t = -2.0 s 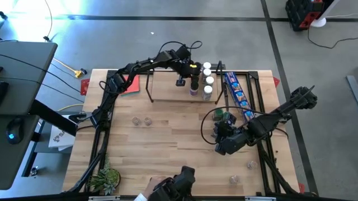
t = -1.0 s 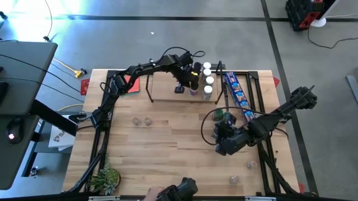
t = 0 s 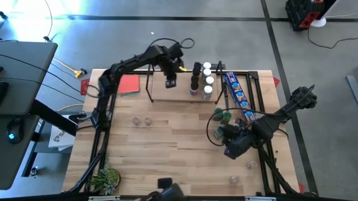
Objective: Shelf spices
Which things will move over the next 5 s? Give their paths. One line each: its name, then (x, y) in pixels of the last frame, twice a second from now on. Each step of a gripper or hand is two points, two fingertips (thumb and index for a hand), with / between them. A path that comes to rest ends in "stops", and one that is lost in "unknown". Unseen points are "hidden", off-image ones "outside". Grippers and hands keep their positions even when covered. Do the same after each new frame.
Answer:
green-lidded spice jar: (218, 133) hidden hidden hidden hidden hidden hidden hidden (182, 133) stops
robot's left gripper: (175, 79)/(175, 79) (150, 81)/(150, 81) (143, 99)/(143, 99) (143, 109)/(143, 109) (144, 111)/(144, 111) (147, 117)/(147, 117) (157, 134)/(157, 134) (168, 134)/(168, 136) (184, 122)/(182, 134) (185, 125)/(182, 136) (181, 126)/(180, 133)
robot's right gripper: (224, 142)/(225, 136) (215, 140)/(220, 131) (217, 135)/(225, 129) (215, 135)/(224, 128) (214, 137)/(218, 132) (190, 138)/(190, 131) (184, 137)/(181, 129) (189, 136)/(188, 124) (195, 146)/(200, 134) (198, 156)/(205, 143) (198, 156)/(205, 144)

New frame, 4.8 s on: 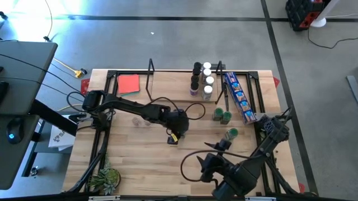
green-lidded spice jar: (182, 132) hidden hidden (183, 73) stops
human hand: outside outside (149, 199)/(153, 194) (154, 189)/(162, 181) (156, 185)/(165, 174) (156, 183)/(166, 172) (156, 183)/(166, 171) outside outside outside outside
robot's left gripper: (184, 127)/(183, 134) (181, 106)/(181, 114) (183, 70)/(184, 76) (184, 68)/(184, 75) (183, 68)/(183, 75) (184, 67)/(184, 75) (181, 62)/(182, 71) (166, 60)/(168, 71) (150, 63)/(153, 75) (142, 64)/(145, 76) (129, 64)/(133, 77)
robot's right gripper: (198, 156)/(205, 143) (198, 156)/(205, 143) (198, 156)/(205, 143) (198, 156)/(205, 143) (198, 156)/(205, 143) (198, 156)/(205, 144) (199, 158)/(206, 145) (232, 146)/(238, 135) (230, 132)/(241, 129) (226, 135)/(235, 131) (218, 141)/(223, 138)

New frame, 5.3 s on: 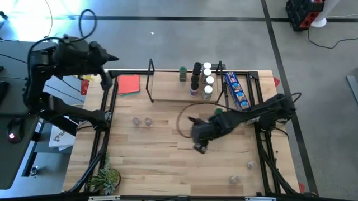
robot's left gripper: (119, 58)/(124, 70) (123, 65)/(128, 76) (134, 73)/(139, 84) (139, 77)/(144, 87) (140, 77)/(144, 87) (140, 78)/(144, 88) stops
robot's right gripper: (199, 140)/(202, 134) (185, 112)/(185, 105) (179, 97)/(180, 90) (179, 89)/(180, 83) (180, 91)/(181, 85) (180, 89)/(181, 81) (183, 86)/(184, 77) (184, 86)/(183, 77) (183, 85)/(183, 76) (183, 82)/(183, 74) (183, 81)/(184, 72)

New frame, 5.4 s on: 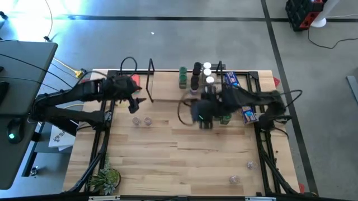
green-lidded spice jar: (226, 118) (226, 118) (226, 118) (222, 127) (221, 133) (221, 135) (215, 136) (208, 136) (200, 136) (199, 136) hidden
robot's left gripper: (142, 88)/(146, 98) (144, 102)/(148, 111) (144, 103)/(148, 113) stops
robot's right gripper: (199, 112)/(200, 101) (226, 132)/(229, 122) (226, 120)/(227, 111) (222, 128)/(225, 121) (214, 137)/(217, 131) (228, 133)/(233, 125) (222, 138)/(228, 132) (219, 141)/(222, 133) (212, 143)/(215, 135) (209, 138)/(209, 128) (202, 147)/(200, 137)

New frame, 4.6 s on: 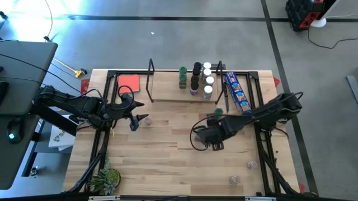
green-lidded spice jar: (199, 136) hidden hidden (189, 154) (198, 146) (209, 136) (219, 128) (219, 128) (219, 127) (219, 123) (224, 121)
robot's right gripper: (210, 137)/(208, 127) (202, 148)/(200, 139) (204, 155)/(202, 145) (198, 164)/(197, 154) (186, 155)/(189, 145) (187, 154)/(189, 144) (198, 152)/(199, 142) (222, 148)/(228, 141) (218, 141)/(226, 137) (215, 136)/(223, 132) (210, 137)/(218, 135)

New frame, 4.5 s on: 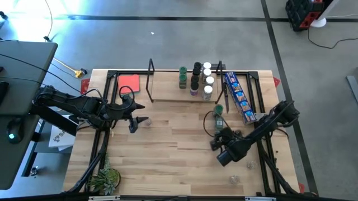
green-lidded spice jar: (219, 123) (224, 121) (230, 119) (232, 118) hidden hidden hidden (222, 126) (215, 132) (205, 141) (198, 147)
robot's left gripper: (145, 107)/(148, 117) (145, 107)/(149, 117) (145, 107)/(149, 117) (145, 107)/(149, 117) (145, 107)/(149, 117) (145, 107)/(148, 117) (145, 107)/(148, 117) (145, 107)/(149, 117) (146, 106)/(148, 117) (154, 109)/(156, 121) (169, 153)/(162, 164)
robot's right gripper: (215, 136)/(223, 132) (210, 137)/(218, 135) (218, 131)/(227, 129) (230, 134)/(239, 131) (226, 124)/(235, 124) (227, 124)/(236, 124) (227, 126)/(235, 125) (226, 137)/(233, 135) (215, 155)/(220, 151) (212, 163)/(216, 158) (203, 160)/(207, 155)

